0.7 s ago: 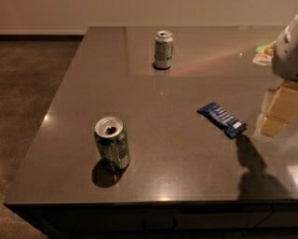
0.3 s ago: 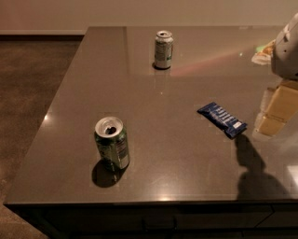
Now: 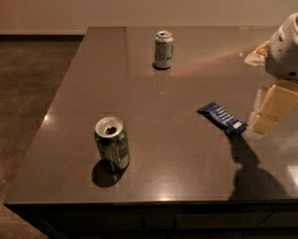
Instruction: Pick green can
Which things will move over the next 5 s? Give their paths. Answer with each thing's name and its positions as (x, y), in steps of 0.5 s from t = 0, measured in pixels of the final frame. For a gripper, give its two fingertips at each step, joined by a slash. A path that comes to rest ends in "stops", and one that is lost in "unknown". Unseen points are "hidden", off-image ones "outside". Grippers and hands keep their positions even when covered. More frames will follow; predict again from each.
green soda can: (112, 143) (112, 143) (112, 143) (112, 143) (112, 143) (112, 143) (112, 143) (112, 143) (112, 144) (112, 144) (115, 136)
robot gripper with yellow fingers: (250, 137)/(245, 61) (229, 136)/(222, 65) (209, 137)/(200, 68) (189, 141)/(179, 73) (169, 149)/(157, 81) (151, 160)/(137, 90) (135, 173)/(122, 99) (121, 182)/(109, 106) (109, 172)/(102, 116) (100, 160)/(97, 125) (101, 149)/(99, 117)

